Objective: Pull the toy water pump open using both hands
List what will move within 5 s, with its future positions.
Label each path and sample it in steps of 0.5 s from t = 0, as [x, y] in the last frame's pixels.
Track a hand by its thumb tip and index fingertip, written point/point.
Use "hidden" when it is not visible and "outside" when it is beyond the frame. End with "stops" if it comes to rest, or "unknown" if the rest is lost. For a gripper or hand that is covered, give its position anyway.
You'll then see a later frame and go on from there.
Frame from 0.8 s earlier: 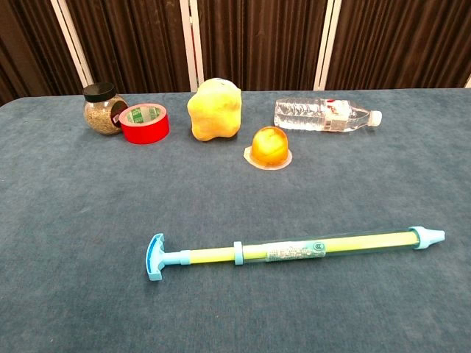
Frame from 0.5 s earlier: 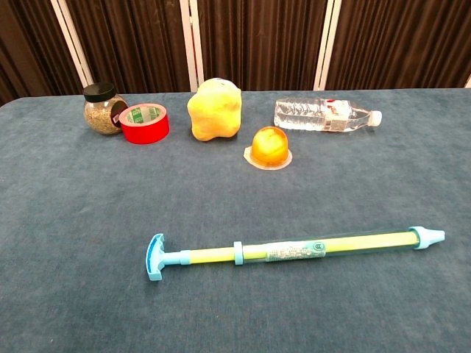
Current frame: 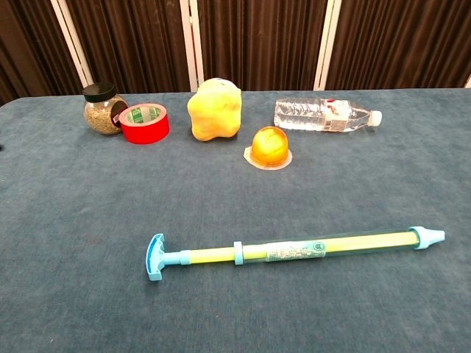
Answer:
blue and yellow toy water pump: [296, 249] [296, 249] [296, 249] [296, 249] [296, 249] [293, 250] [269, 222] [284, 219] [291, 219] [295, 220] [300, 221]
left robot hand: outside [137, 257]/[159, 201] [164, 264]/[178, 214] [189, 268]/[192, 229] [193, 269]/[189, 241] [192, 266]/[183, 250] [183, 243]/[171, 230] [196, 230]/[185, 215] [200, 222]/[190, 207] [202, 217]/[192, 202] [205, 215]/[195, 200]
right robot hand: outside outside outside outside outside outside outside outside [467, 259]/[454, 213] [440, 258]/[434, 218] [417, 243]/[416, 218]

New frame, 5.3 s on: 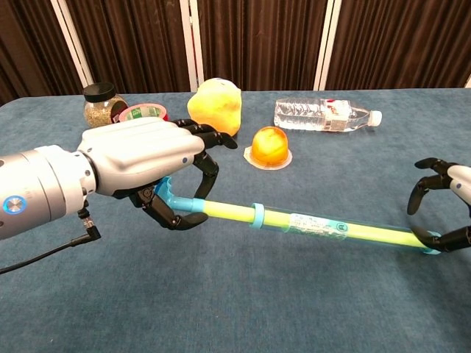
blue and yellow toy water pump: [303, 222] [307, 221] [309, 221] [311, 221] [312, 217] [320, 198] [337, 177] [350, 159] [360, 147] [378, 153] [358, 210]
left robot hand: [208, 215]/[198, 200] [211, 213]/[201, 197] [214, 211]/[203, 196] [215, 211]/[204, 195] [212, 207]/[203, 192] [203, 195]/[194, 180] [177, 186]/[168, 172] [147, 178]/[140, 165] [142, 177]/[135, 163] [129, 201]/[149, 157] [95, 225]/[136, 141]
right robot hand: [412, 229]/[411, 214] [419, 238]/[417, 224] [422, 247]/[419, 229] [423, 253]/[420, 233] [425, 247]/[424, 228] [442, 220]/[441, 201] outside outside outside outside outside

